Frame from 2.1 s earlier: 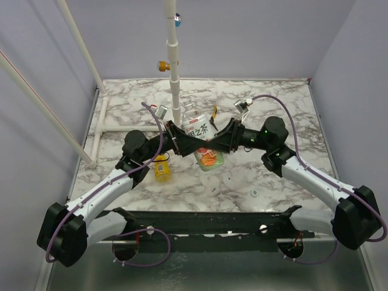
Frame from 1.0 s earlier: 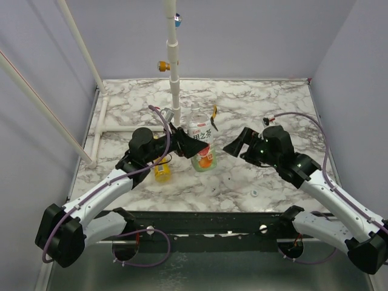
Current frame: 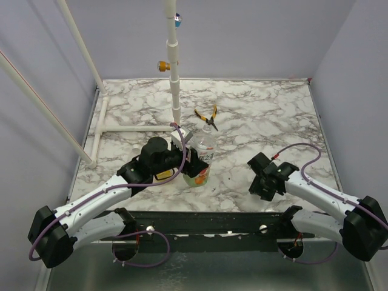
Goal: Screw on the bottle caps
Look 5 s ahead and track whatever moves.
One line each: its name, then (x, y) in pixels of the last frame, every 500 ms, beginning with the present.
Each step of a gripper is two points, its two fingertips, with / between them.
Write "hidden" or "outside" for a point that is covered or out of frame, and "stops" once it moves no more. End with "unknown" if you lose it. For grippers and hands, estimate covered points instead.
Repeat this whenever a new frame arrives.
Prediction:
small white bottle cap: hidden hidden hidden (224, 133) (223, 138) (222, 143) (220, 147) (219, 149) stops
robot's left gripper: (196, 154)/(208, 164) (196, 154)/(207, 165) (197, 153)/(206, 169) (197, 154)/(205, 172) (198, 155)/(207, 173) stops
robot's right gripper: (253, 192)/(262, 197) (253, 191)/(258, 194) (241, 142)/(245, 144) (225, 135)/(229, 136) (223, 141)/(226, 141) (222, 144)/(226, 144) (222, 147)/(226, 147) (221, 149)/(225, 149) (221, 151)/(225, 151) stops

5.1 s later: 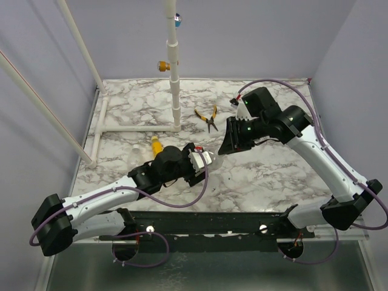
clear tea bottle with fruit label: (206, 162) (204, 159) (203, 153) (204, 148) (206, 145) (209, 144) (213, 147) (216, 152) (216, 156) stops
small white bottle cap: (219, 151) (218, 145) hidden hidden hidden (222, 125) hidden hidden hidden hidden hidden
robot's left gripper: (201, 155)/(208, 172) (199, 150)/(209, 165) (197, 146)/(209, 159) (200, 142)/(213, 154) (203, 138)/(217, 149) (206, 140)/(220, 152) (210, 139)/(224, 151) (214, 146)/(226, 160) (214, 151)/(222, 165) stops
robot's right gripper: (220, 153)/(225, 153) (219, 146)/(224, 147) (217, 137)/(222, 139) (215, 130)/(219, 132) (210, 123)/(220, 127) (208, 122)/(223, 127) (214, 120)/(231, 125) (215, 120)/(229, 117) (210, 130)/(218, 123) stops

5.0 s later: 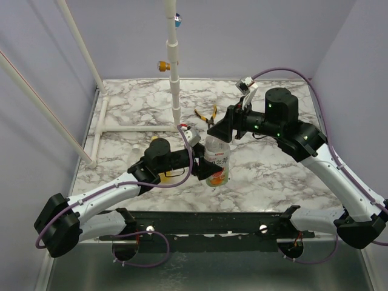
clear tea bottle with fruit label: (217, 158) (218, 158) (218, 157) (217, 157) (216, 156) (204, 146) (188, 136) (172, 126) (172, 129) (173, 133) (173, 133)
robot's left gripper: (215, 153)/(222, 167) (215, 153)/(222, 166) (215, 151)/(221, 164) (215, 151)/(221, 164) (214, 151)/(221, 164) (199, 144)/(211, 152) (173, 128)/(190, 130) (163, 126)/(181, 129) (161, 128)/(179, 132) stops
robot's right gripper: (208, 131)/(217, 123) (208, 130)/(216, 124) (208, 129)/(216, 123) (209, 129)/(217, 122) (210, 128)/(219, 122) (235, 117)/(248, 120) (211, 133)/(220, 134) (195, 134)/(204, 133) (189, 133)/(197, 132) (190, 135)/(198, 133) (193, 136)/(197, 135)

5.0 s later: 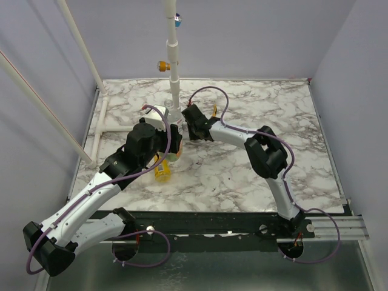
clear tea bottle with fruit label: (173, 133) (186, 143) (197, 151) (202, 153) (203, 153) (204, 153) (205, 153) (205, 153) (205, 152) stops
robot's left gripper: (162, 131)/(180, 135) (180, 141)/(193, 153) (197, 149)/(206, 164) (199, 147)/(208, 163) (200, 147)/(209, 163) (201, 147)/(210, 162) (201, 148)/(211, 162) (201, 149)/(211, 163) (201, 147)/(211, 161) (201, 146)/(211, 160) (202, 144)/(212, 158)
robot's right gripper: (193, 136)/(197, 135) (215, 117)/(219, 117) (218, 119)/(222, 118) (215, 132)/(219, 131) (212, 136)/(217, 134) (212, 133)/(217, 132) (211, 132)/(216, 131) (212, 133)/(216, 132) (210, 130)/(216, 128) stops

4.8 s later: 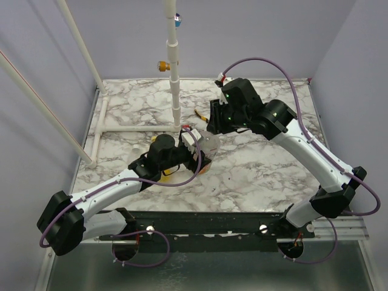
clear tea bottle with fruit label: (205, 150) (207, 148) (208, 147) (209, 149) (209, 150) (209, 150) (210, 150) (210, 150) (211, 149) stops
robot's left gripper: (201, 145)/(211, 159) (202, 142)/(213, 156) (203, 142)/(214, 156) (205, 145)/(214, 159) (206, 145)/(215, 160) (205, 145)/(214, 159) (205, 146)/(214, 160) (206, 144)/(215, 158) (206, 144)/(216, 157) (207, 142)/(217, 155) (208, 141)/(217, 153)
robot's right gripper: (208, 128)/(215, 127) (206, 129)/(215, 127) (201, 129)/(221, 124) (206, 125)/(220, 119) (206, 127)/(217, 121) (208, 127)/(215, 123) (210, 127)/(215, 124) (209, 124)/(214, 121) (209, 122)/(214, 119) (208, 118)/(213, 116) (209, 116)/(214, 114)

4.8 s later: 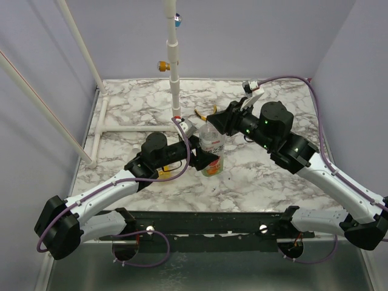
clear tea bottle with fruit label: (212, 147) (213, 145) (212, 137) (206, 123) (205, 142) (200, 149) (196, 147) (196, 147) (194, 148) (193, 149) (197, 150)
small white bottle cap: hidden hidden (212, 115) (212, 128) (222, 173) (215, 184) hidden hidden hidden hidden hidden
robot's left gripper: (208, 141)/(217, 154) (209, 141)/(218, 152) (206, 132)/(218, 142) (200, 120)/(214, 128) (198, 139)/(212, 145) (194, 147)/(209, 150) (190, 143)/(206, 147) (190, 143)/(205, 147) (188, 142)/(203, 147) (189, 145)/(200, 158) (195, 143)/(205, 159)
robot's right gripper: (209, 116)/(214, 114) (209, 115)/(214, 114) (212, 109)/(216, 108) (215, 125)/(218, 125) (234, 137)/(238, 138) (228, 158)/(236, 159) (218, 187)/(226, 186) (212, 183)/(222, 183) (217, 183)/(223, 182) (222, 137)/(228, 138) (207, 130)/(213, 129)

